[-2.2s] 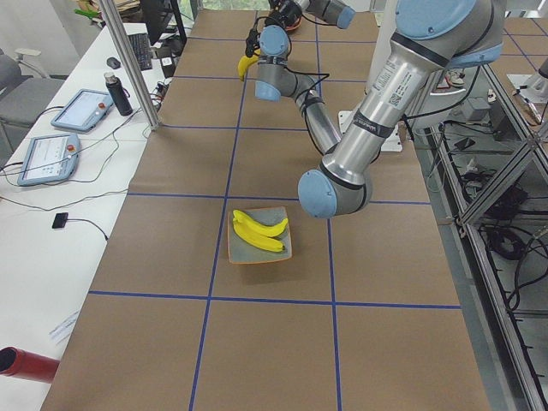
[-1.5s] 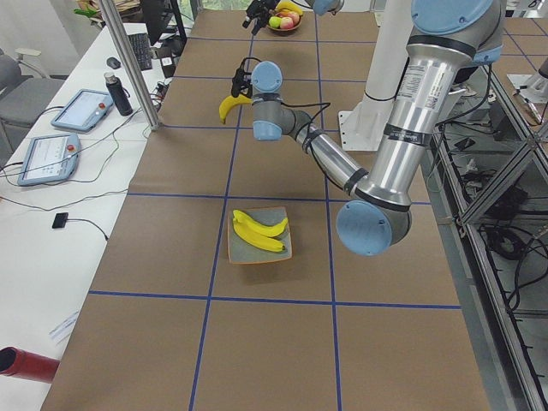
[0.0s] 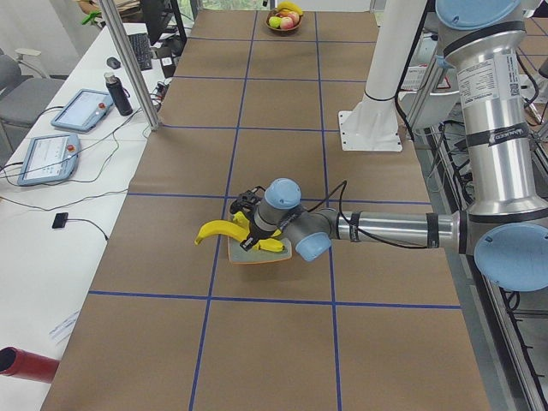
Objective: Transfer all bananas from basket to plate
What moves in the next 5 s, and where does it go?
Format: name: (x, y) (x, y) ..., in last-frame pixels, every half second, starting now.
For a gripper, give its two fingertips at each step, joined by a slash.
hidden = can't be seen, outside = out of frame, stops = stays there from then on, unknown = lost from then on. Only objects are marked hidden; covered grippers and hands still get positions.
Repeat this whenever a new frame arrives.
long yellow banana: (223, 229) (231, 238) (239, 247) stops
robot's left gripper: (246, 248)/(254, 241) (252, 255)/(260, 248) (250, 249)/(269, 232) (251, 230)/(270, 213) (248, 220)/(267, 204) (248, 219)/(267, 203) (247, 218)/(267, 202) stops
robot's right gripper: (265, 5)/outside outside outside outside outside outside outside (290, 0)/outside (291, 1)/outside (290, 4)/outside (290, 8)/(295, 2)

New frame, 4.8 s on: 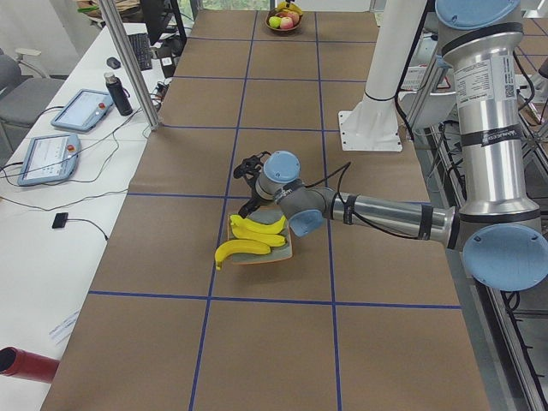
shorter yellow banana: (289, 8) (289, 8) (287, 5) (279, 3) (265, 3) (251, 3) (243, 8) (239, 21) (238, 38) (242, 47) (246, 53)
robot's left gripper: (246, 214)/(266, 198) (246, 214)/(265, 198) (246, 214)/(265, 198) (246, 214)/(266, 198) (243, 209)/(262, 193) (233, 171)/(249, 153) (255, 109)/(268, 90) (269, 82)/(278, 61) (268, 75)/(276, 54) stops
robot's right gripper: (290, 6)/(295, 1) (291, 9)/(295, 3) (289, 6)/(291, 3) outside outside outside (242, 6)/(247, 7) (236, 23)/(241, 25) (241, 42)/(245, 45) (247, 51)/(251, 54) (254, 59)/(259, 62)

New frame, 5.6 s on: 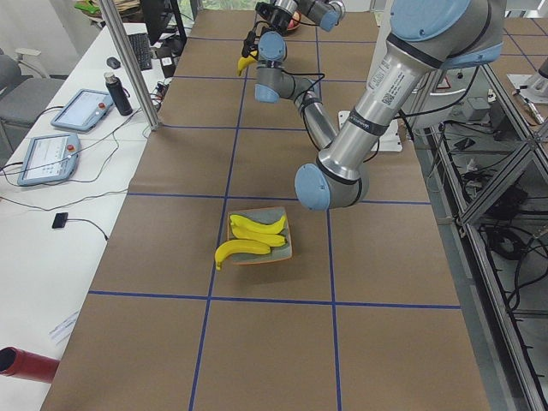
shorter yellow banana: (251, 62) (244, 78) (239, 101) (237, 136) (236, 171) (237, 198) (243, 215) (249, 230) (253, 238) stops
robot's left gripper: (270, 68)/(274, 59) (268, 76)/(271, 67) (255, 110)/(259, 101) (247, 161)/(255, 154) (249, 201)/(258, 197) (246, 229)/(256, 228) (249, 240)/(260, 239) (243, 240)/(269, 237) (215, 233)/(241, 224) (191, 248)/(213, 227) (204, 277)/(219, 251)
robot's right gripper: (257, 56)/(263, 61) (250, 36)/(259, 43) (243, 20)/(253, 23) (250, 20)/(256, 18) (259, 10)/(262, 4) (265, 2)/outside outside outside outside stops

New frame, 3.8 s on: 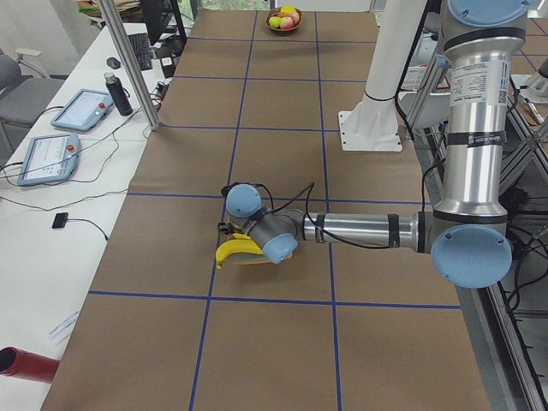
robot's left gripper: (230, 234)/(256, 229) (196, 239)/(220, 223) (197, 263)/(214, 239) (210, 290)/(225, 263) (223, 294)/(237, 266) (237, 300)/(250, 271) (242, 304)/(254, 274) stops
robot's right gripper: outside (268, 0)/outside (270, 1)/outside (270, 2)/outside (276, 2)/outside (291, 3)/outside (296, 1)/outside outside stops

